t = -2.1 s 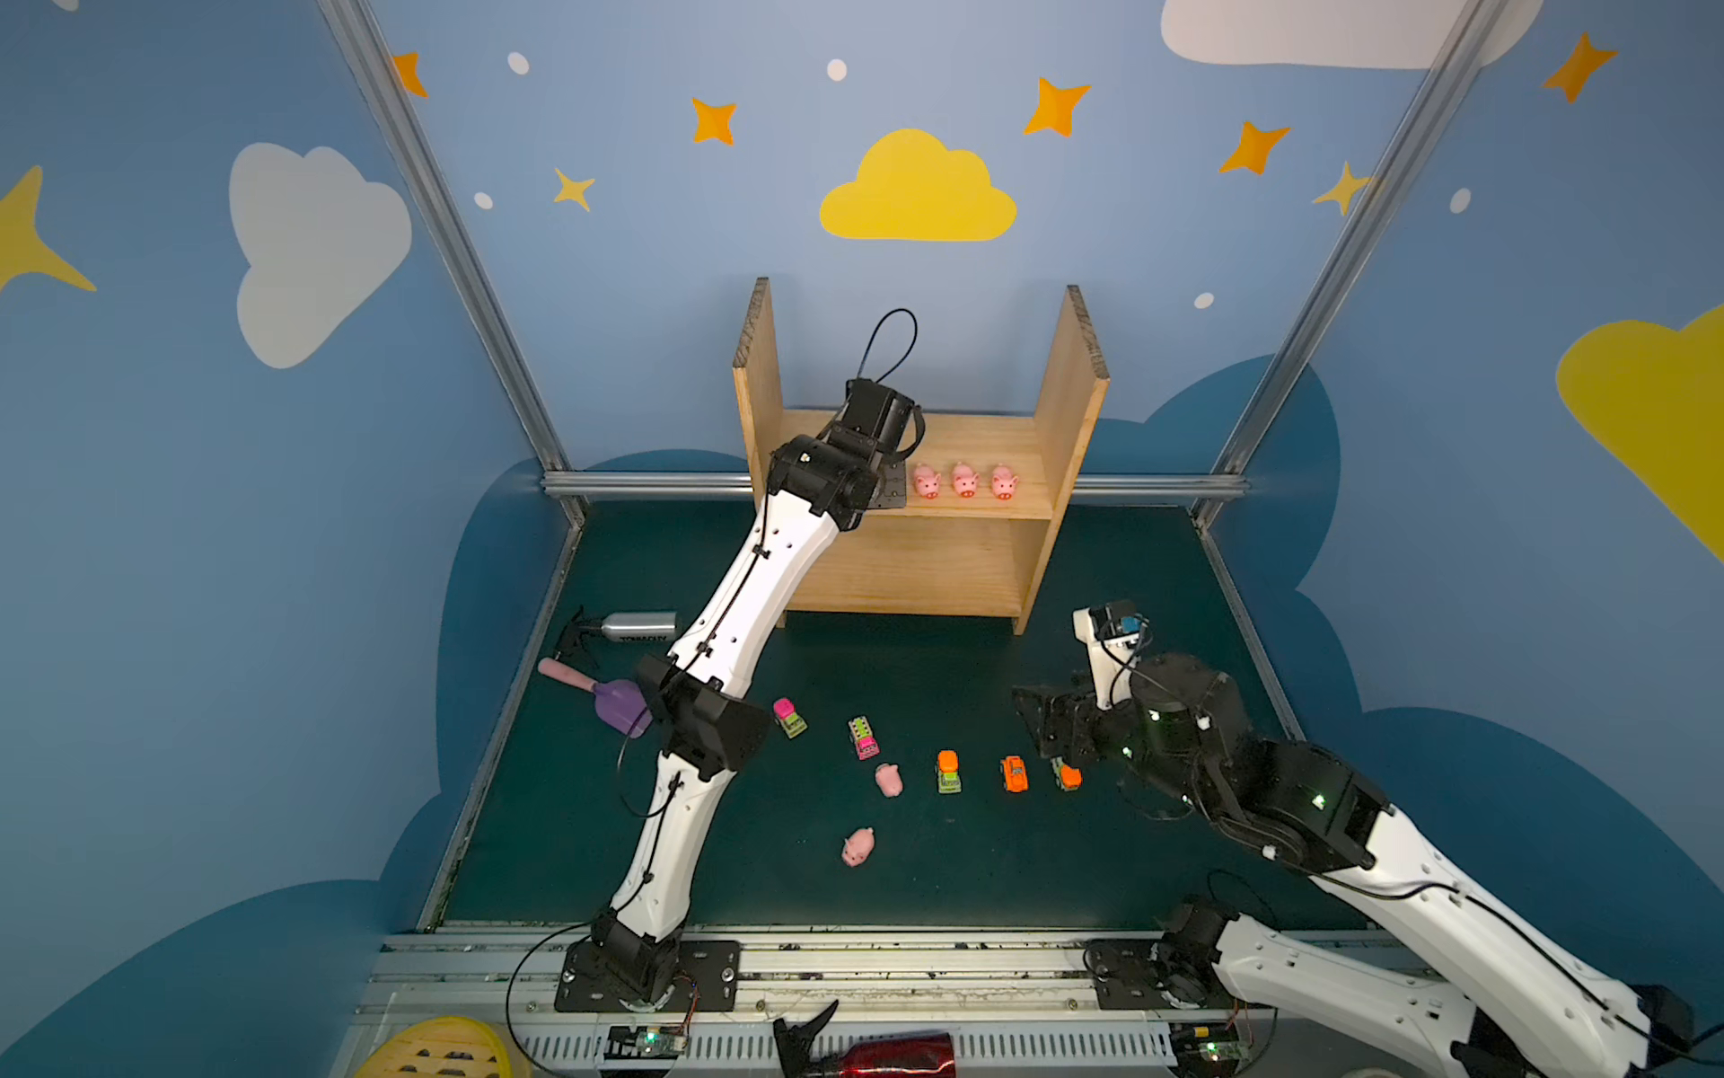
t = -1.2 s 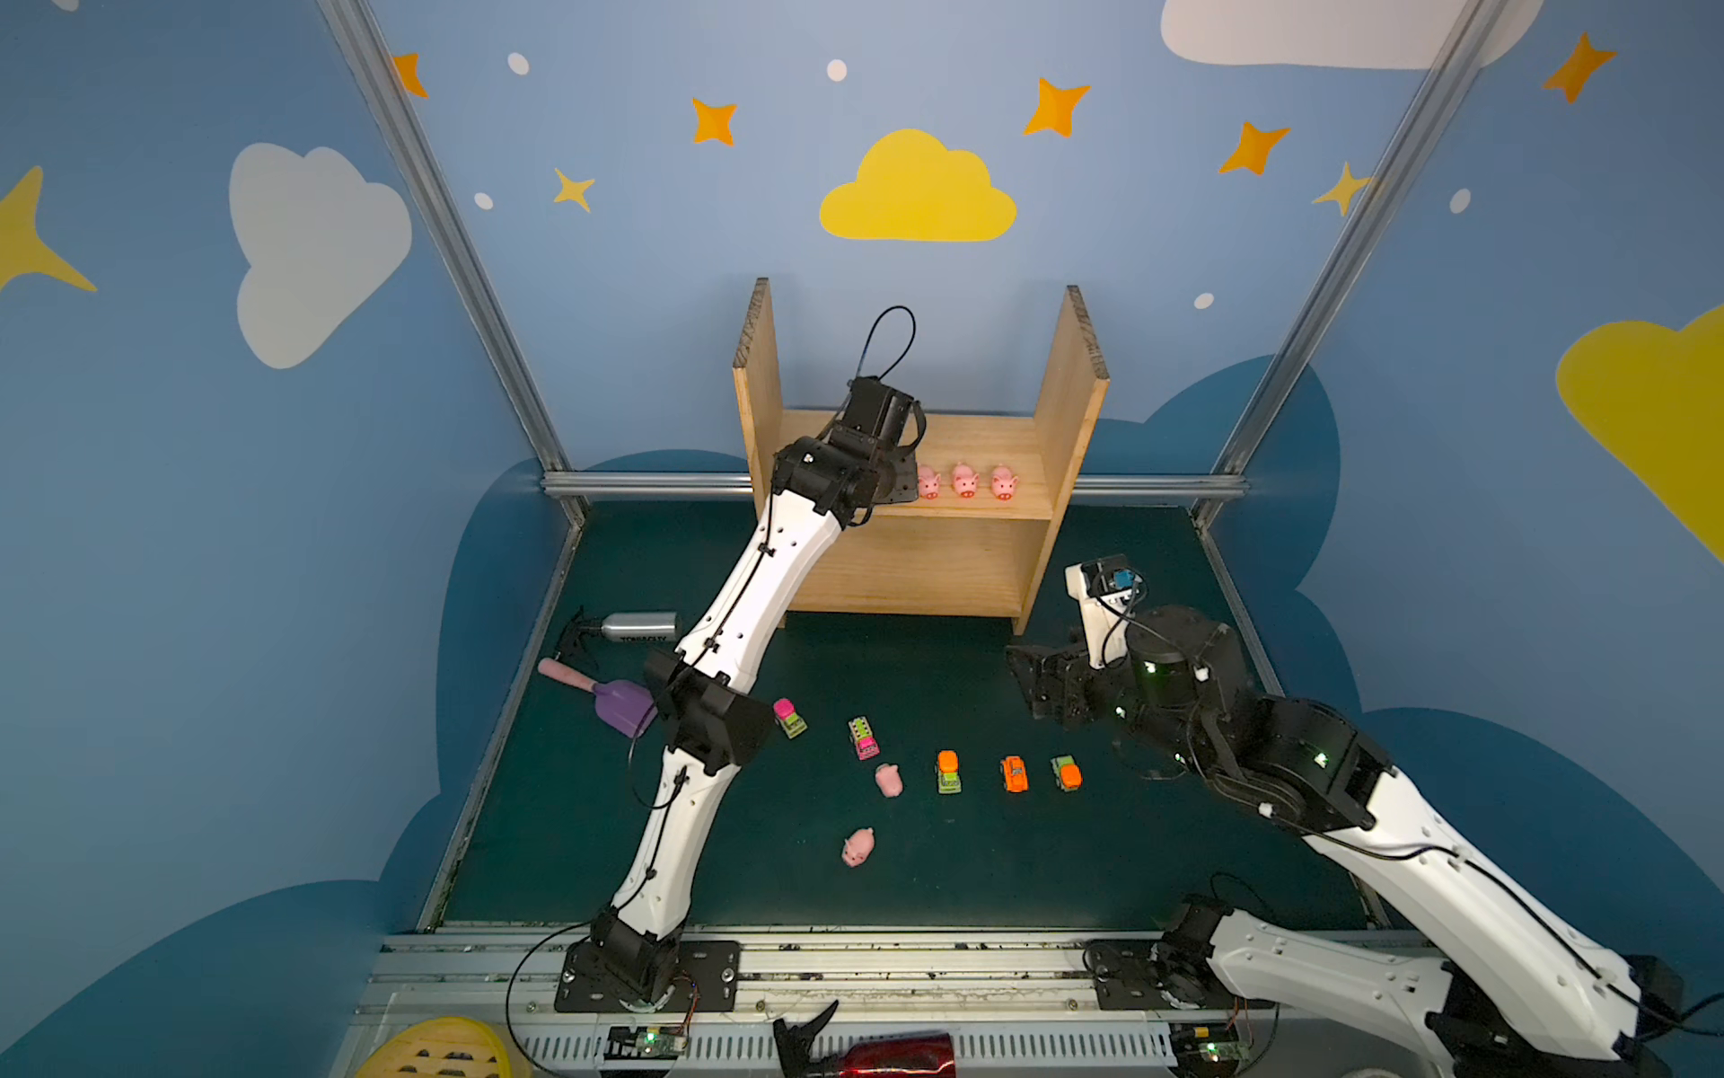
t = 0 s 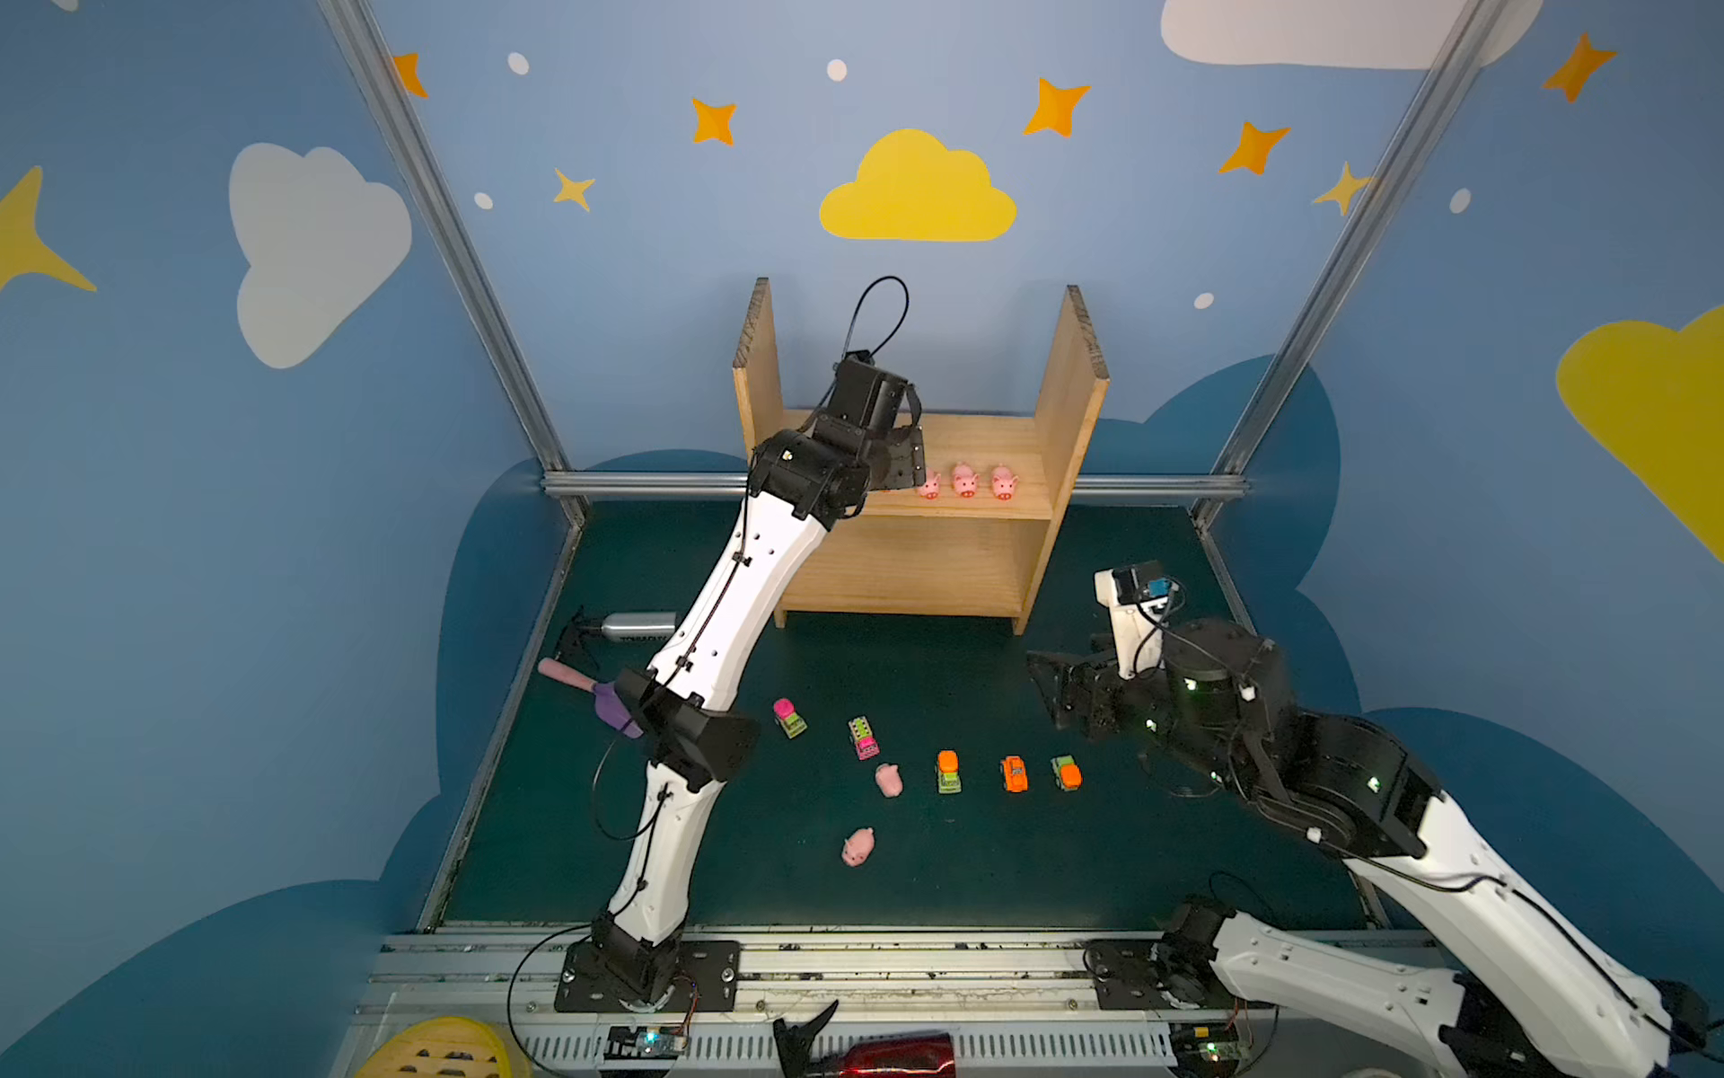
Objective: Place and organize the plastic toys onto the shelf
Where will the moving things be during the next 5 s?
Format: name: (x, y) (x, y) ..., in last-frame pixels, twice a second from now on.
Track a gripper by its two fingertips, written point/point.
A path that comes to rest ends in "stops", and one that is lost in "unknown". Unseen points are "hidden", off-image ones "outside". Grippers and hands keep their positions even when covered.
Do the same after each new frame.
robot's left gripper: (857, 448)/(915, 449) (836, 520)/(906, 530) (786, 678)/(857, 697) (779, 792)/(843, 817) (825, 836)/(874, 870) (833, 842)/(880, 875) (842, 838)/(875, 858) (852, 841)/(871, 852) (858, 829)/(873, 837) (859, 737)/(875, 743) (842, 581)/(861, 585)
robot's right gripper: (1028, 660)/(1087, 643) (1025, 700)/(1081, 680) (994, 767)/(1045, 739) (981, 795)/(1032, 764) (1012, 800)/(1062, 774) (1031, 801)/(1081, 776) (1038, 802)/(1089, 778) (1046, 799)/(1098, 776) (1050, 798)/(1102, 776) (1061, 782)/(1113, 755) (1053, 753)/(1109, 721)

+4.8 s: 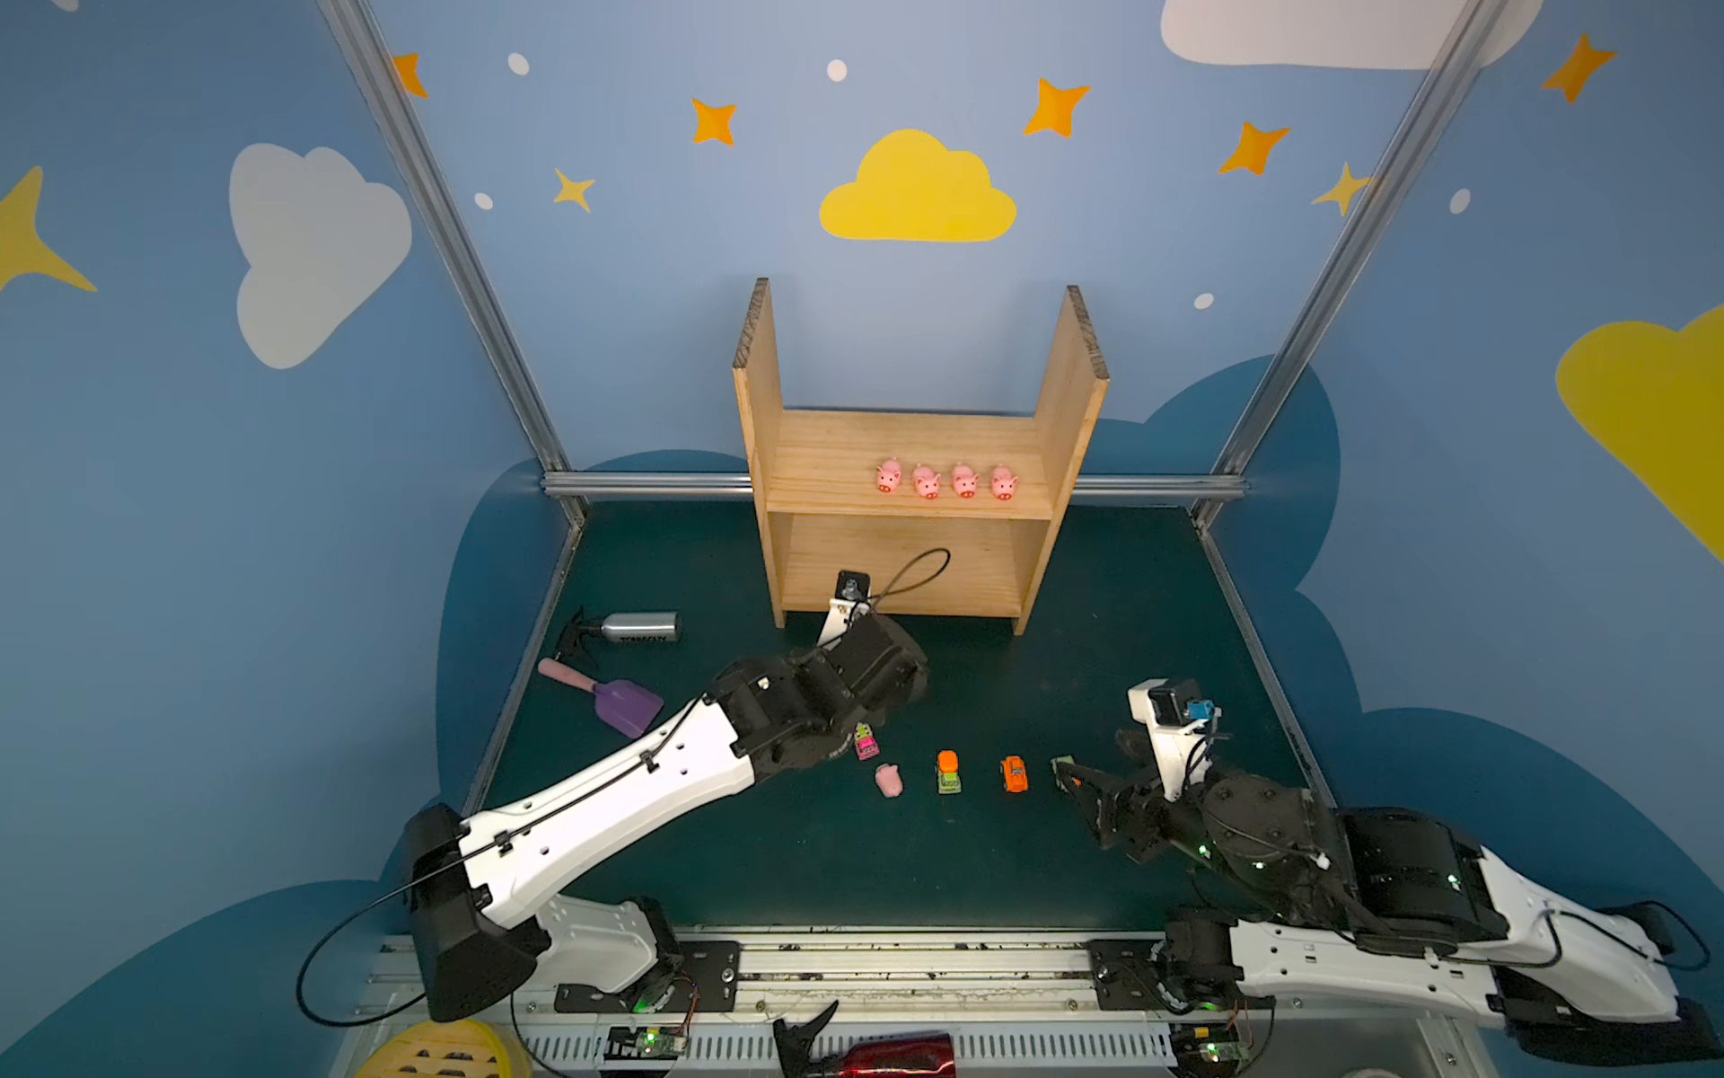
robot's left gripper: (845, 652)/(862, 656) (838, 489)/(856, 493) (838, 457)/(855, 460) (832, 463)/(848, 465) (840, 461)/(860, 461) (846, 463)/(870, 463) (841, 461)/(871, 462) (830, 448)/(867, 448) (815, 437)/(863, 438) (784, 566)/(842, 569) (716, 725)/(789, 719)
robot's right gripper: (1059, 767)/(1113, 737) (1037, 716)/(1097, 686) (983, 635)/(1043, 613) (977, 611)/(1037, 592) (981, 609)/(1041, 591) (993, 605)/(1052, 588) (1000, 607)/(1059, 590) (1002, 609)/(1061, 594) (1014, 635)/(1071, 621) (975, 722)/(1026, 703) (893, 796)/(919, 785)

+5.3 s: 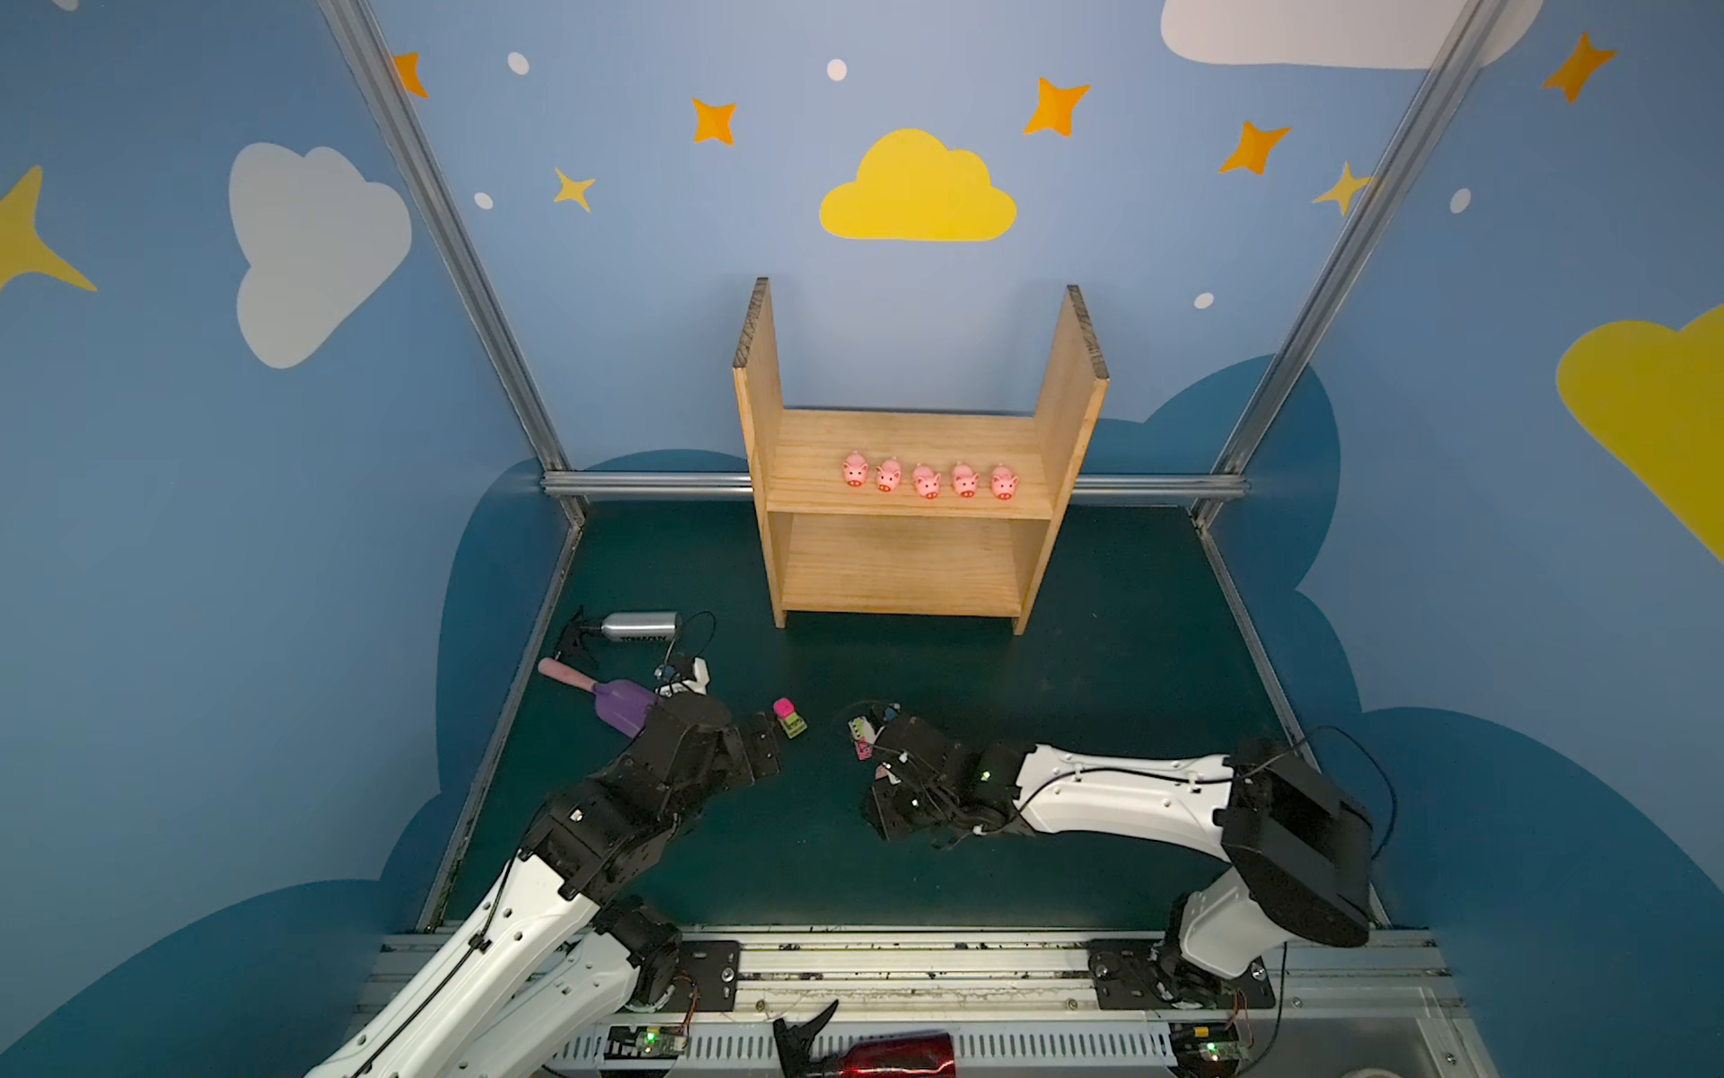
robot's right gripper: (863, 812)/(883, 804) (861, 809)/(879, 803) (892, 787)/(912, 782) (901, 775)/(929, 768) (899, 766)/(926, 759) (900, 749)/(922, 741) (890, 720)/(903, 715) (889, 735)/(901, 730) (885, 744)/(897, 739) (880, 762)/(893, 755) (881, 779)/(895, 771)

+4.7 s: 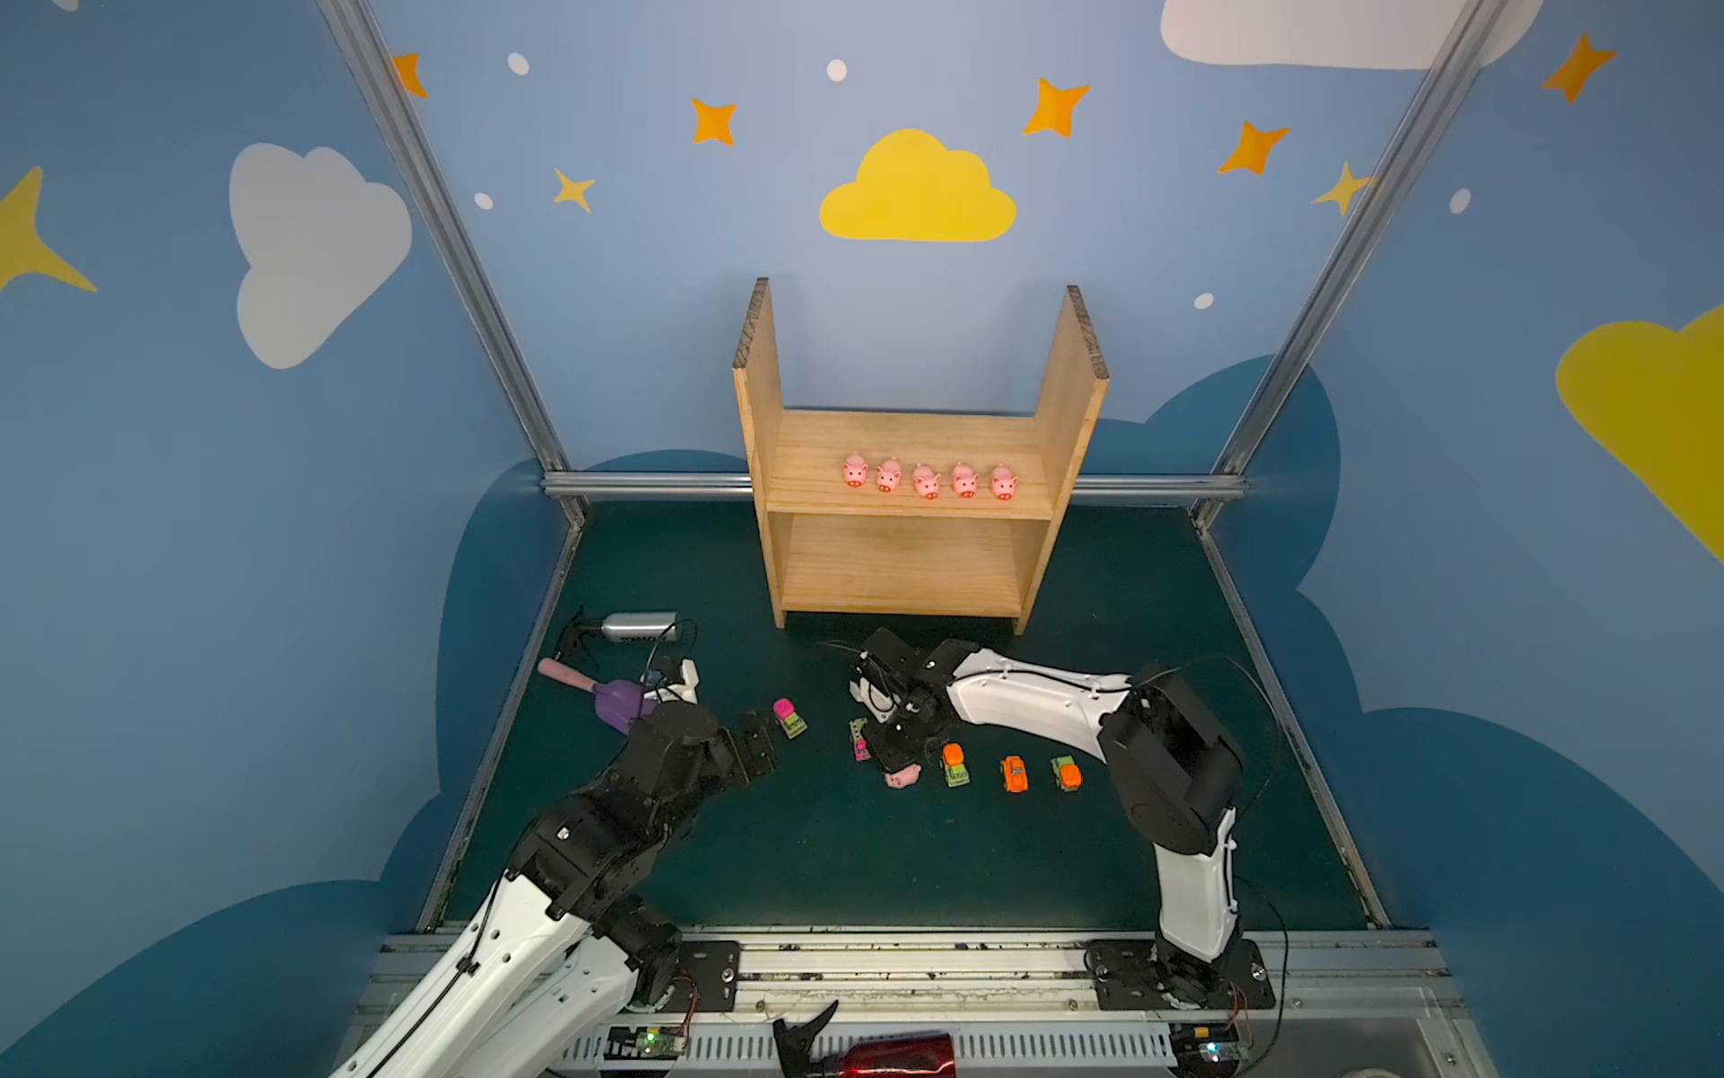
robot's left gripper: (703, 730)/(774, 718) (708, 732)/(778, 721) (775, 767)/(842, 777) (835, 756)/(896, 787) (869, 769)/(923, 803) (885, 770)/(932, 801) (896, 767)/(929, 789) (897, 769)/(925, 788) (899, 771)/(922, 785) (900, 775)/(914, 784) (891, 752)/(904, 759)
robot's right gripper: (878, 768)/(891, 761) (878, 779)/(902, 763) (925, 763)/(968, 737) (1009, 803)/(1056, 779) (1024, 810)/(1071, 789) stops

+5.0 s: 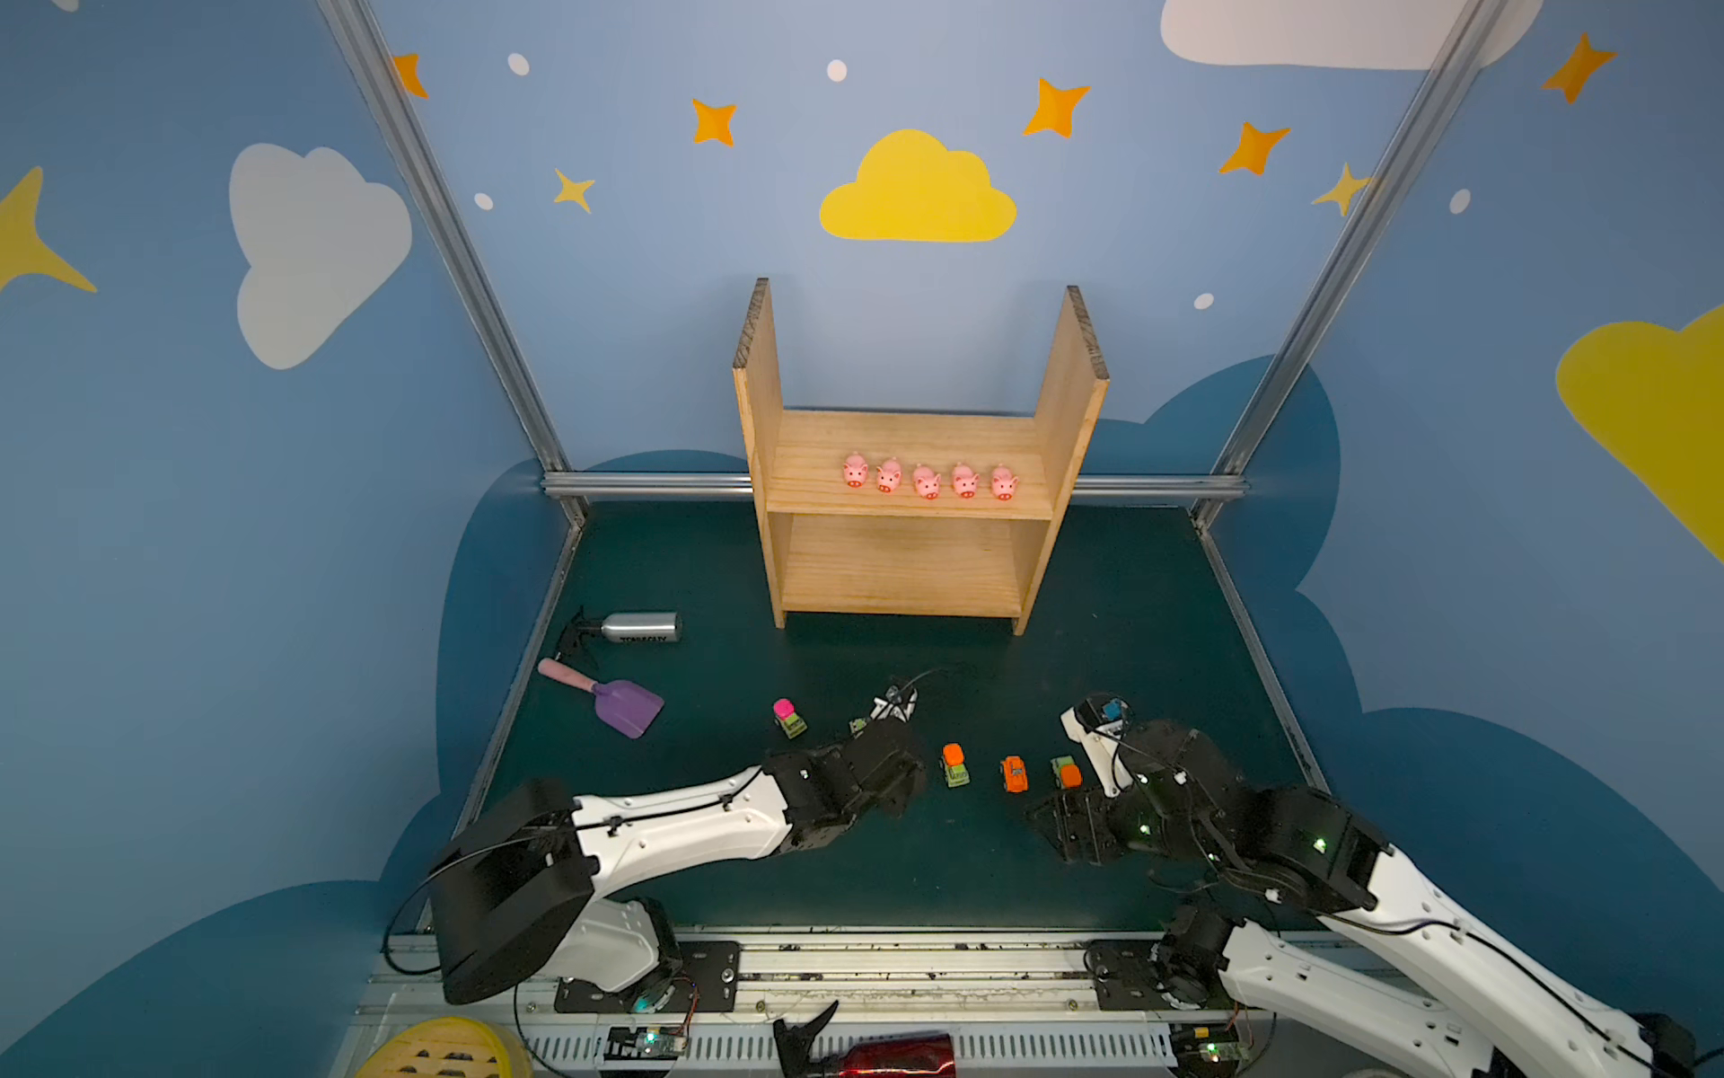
robot's left gripper: (891, 743)/(905, 751) (838, 563)/(855, 566) (821, 457)/(839, 458) (806, 444)/(823, 445) (806, 450)/(824, 450) (803, 451)/(832, 450) (796, 432)/(835, 430) (817, 434)/(894, 443) (756, 582)/(837, 592) (727, 714)/(800, 717) (720, 748)/(789, 747)
robot's right gripper: (1029, 812)/(1077, 794) (1002, 779)/(1049, 758) (987, 736)/(1036, 715) (988, 714)/(1038, 696) (992, 709)/(1042, 693) (998, 705)/(1049, 690) (1003, 703)/(1053, 689) (1008, 717)/(1058, 703) (991, 775)/(1038, 761) (967, 801)/(1011, 786) (955, 804)/(999, 788)

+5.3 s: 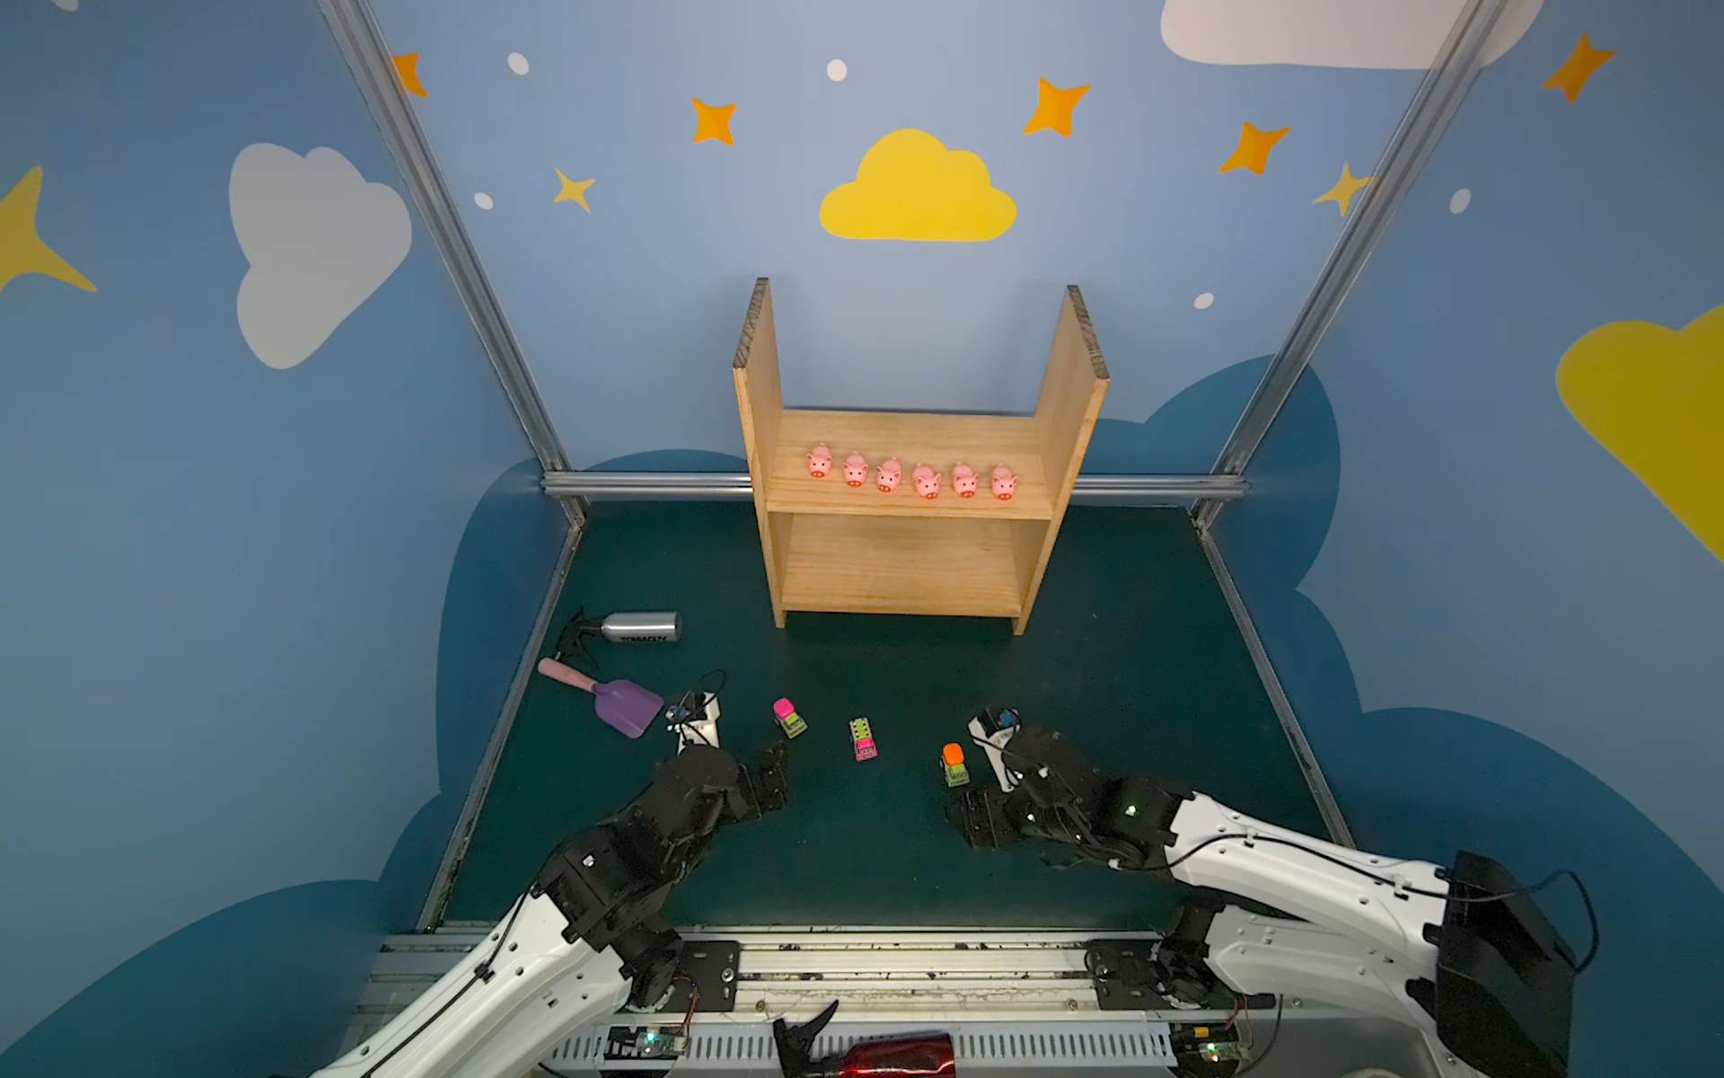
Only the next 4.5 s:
orange and green toy truck: (954, 765) (954, 765) (954, 765) (954, 765) (954, 765) hidden hidden (954, 633) (965, 615) (974, 590)
robot's left gripper: (719, 754)/(787, 751) (708, 767)/(777, 760) (715, 760)/(784, 753) (732, 751)/(799, 746) (732, 747)/(799, 742) (729, 749)/(797, 745) (726, 750)/(794, 747) (721, 733)/(791, 731) (725, 711)/(794, 707) (725, 710)/(793, 705)
robot's right gripper: (949, 808)/(993, 791) (938, 810)/(981, 790) (940, 783)/(979, 767) (945, 767)/(970, 759) (944, 766)/(966, 760) (946, 767)/(961, 763) (951, 760)/(965, 757) (943, 678)/(958, 676) (958, 612)/(972, 612) (967, 595)/(981, 595)

